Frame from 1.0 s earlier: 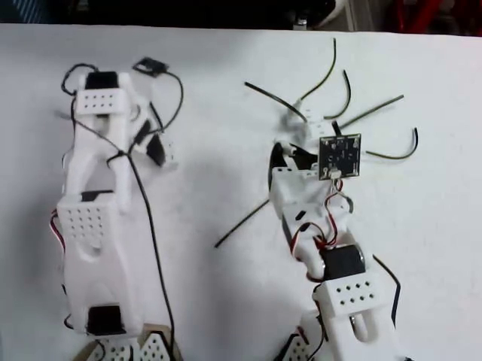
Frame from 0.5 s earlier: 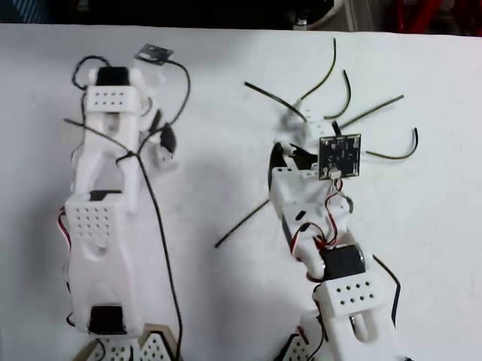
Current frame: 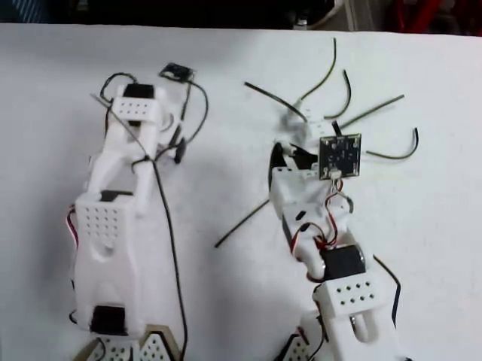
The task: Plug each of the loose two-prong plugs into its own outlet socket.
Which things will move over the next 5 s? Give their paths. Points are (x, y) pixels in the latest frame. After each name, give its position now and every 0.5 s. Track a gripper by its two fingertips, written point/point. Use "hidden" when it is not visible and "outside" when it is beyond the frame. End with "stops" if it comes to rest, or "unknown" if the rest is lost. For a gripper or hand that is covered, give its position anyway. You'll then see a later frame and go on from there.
white plug with dark wire: (174, 138) (207, 155) (235, 168) (234, 176) (229, 185) stops
white outlet socket with curved black wire: (299, 156) (300, 156) (300, 156) (300, 156) (297, 156) (297, 144) (299, 140) (272, 155) (238, 173) (210, 189) (208, 192)
left gripper: (178, 163)/(167, 151) (201, 184)/(191, 169) (221, 198)/(212, 181) (219, 203)/(209, 190) (224, 215)/(203, 200) (219, 209)/(196, 194) (212, 202)/(190, 188) (185, 204)/(165, 195) (154, 208)/(136, 205) (127, 213)/(112, 213) (124, 214)/(109, 216)
right gripper: (277, 143)/(290, 144) (279, 143)/(291, 144) (279, 143)/(291, 144) (278, 143)/(291, 144) (276, 143)/(288, 145) (276, 129)/(290, 135) (277, 125)/(292, 133) (252, 145)/(266, 149) (220, 171)/(234, 170) (194, 193)/(207, 187) (193, 197)/(205, 191)

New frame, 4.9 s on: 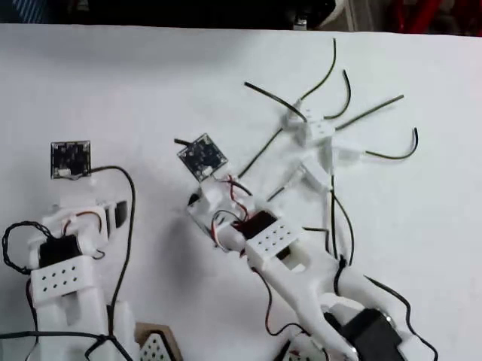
white plug with dark wire: (229, 186) (230, 186) (228, 185) (227, 185) (231, 184) (240, 185) (243, 188) stops
white outlet socket with curved black wire: (208, 192) (211, 191) (209, 192) (207, 194) (211, 194) (223, 193) (233, 194) stops
left gripper: (124, 214)/(109, 216) (124, 214)/(109, 216) (124, 214)/(109, 216) (125, 215)/(110, 216) (125, 216)/(110, 217) (131, 215)/(116, 217) (149, 211)/(134, 217) (150, 211)/(138, 216) (145, 212)/(134, 214) (154, 235)/(145, 233) (156, 253)/(147, 251)
right gripper: (192, 198)/(205, 191) (195, 196)/(208, 189) (193, 198)/(206, 191) (193, 202)/(206, 194) (200, 204)/(213, 195) (214, 205)/(226, 196) (229, 206)/(241, 199) (262, 207)/(275, 203) (288, 214)/(301, 214) (287, 223)/(300, 222) (290, 251)/(303, 247)

